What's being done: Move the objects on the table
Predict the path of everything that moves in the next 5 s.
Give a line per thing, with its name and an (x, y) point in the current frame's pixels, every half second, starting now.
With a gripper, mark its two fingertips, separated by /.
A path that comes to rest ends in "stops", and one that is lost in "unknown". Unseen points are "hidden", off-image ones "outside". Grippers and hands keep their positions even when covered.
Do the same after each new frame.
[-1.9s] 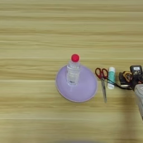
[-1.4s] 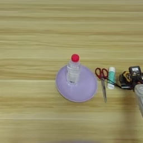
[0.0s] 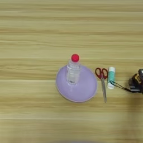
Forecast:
green and white glue stick: (111, 78) (111, 78) (111, 78) (111, 78) (111, 78) (111, 78) (111, 78) (111, 77) (111, 77) (111, 75) (112, 64)
red-handled scissors: (103, 82) (103, 82) (103, 82) (103, 82) (103, 82) (103, 82) (103, 82) (104, 82) (105, 81) stops
robot gripper: (130, 79)/(142, 77) (121, 63)/(142, 63) (113, 65)/(137, 64) (106, 71)/(130, 69) (103, 75)/(126, 72) (103, 76)/(125, 73) (103, 78)/(123, 75) (104, 78)/(120, 75) (106, 78)/(116, 76) (107, 77)/(115, 74) (108, 65)/(117, 63)

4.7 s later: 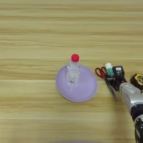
green and white glue stick: (111, 74) (113, 57) (105, 57) (93, 71) (88, 76) (86, 79) (85, 81) (85, 81) (85, 81) (86, 82) (86, 82)
robot gripper: (107, 76)/(115, 74) (108, 58)/(117, 57) (101, 59)/(110, 58) (90, 72)/(98, 70) (84, 78)/(93, 76) (83, 81)/(91, 78) (81, 83)/(90, 80) (81, 83)/(90, 80) (82, 82)/(90, 80) (82, 81)/(94, 78) (83, 79)/(102, 74)

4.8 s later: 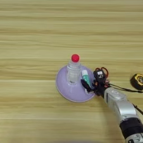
red-handled scissors: (106, 81) (106, 81) (106, 81) (106, 81) (106, 81) (106, 81) (108, 80) (109, 80) stops
robot gripper: (81, 80)/(97, 76) (87, 77)/(109, 72) (96, 71)/(119, 69) (98, 73)/(120, 68) (100, 76)/(121, 69) (101, 79)/(120, 71) (104, 78)/(123, 71) (106, 78)/(125, 71) (108, 72)/(129, 66) (114, 70)/(133, 66) (122, 73)/(138, 70)

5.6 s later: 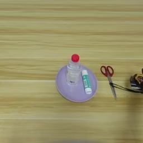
black and yellow tape measure: (139, 82) (139, 82) (139, 82) (139, 82) (137, 80) (126, 74) (113, 73) (108, 77) (107, 78) (107, 78) (109, 77)
robot gripper: (132, 76)/(142, 75) (130, 78)/(142, 77) (129, 80)/(142, 78) (130, 80)/(142, 78) (129, 79)/(142, 76) (118, 72)/(133, 69) (105, 71)/(121, 67) (101, 76)/(115, 71) (100, 78)/(115, 72) (100, 78)/(117, 72) (101, 77)/(120, 70)

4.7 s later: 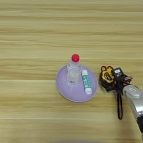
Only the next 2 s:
black and yellow tape measure: (108, 78) (110, 77) stops
robot gripper: (100, 78)/(118, 71) (102, 76)/(121, 70) (103, 73)/(122, 67) (100, 69)/(120, 63) (97, 68)/(118, 62)

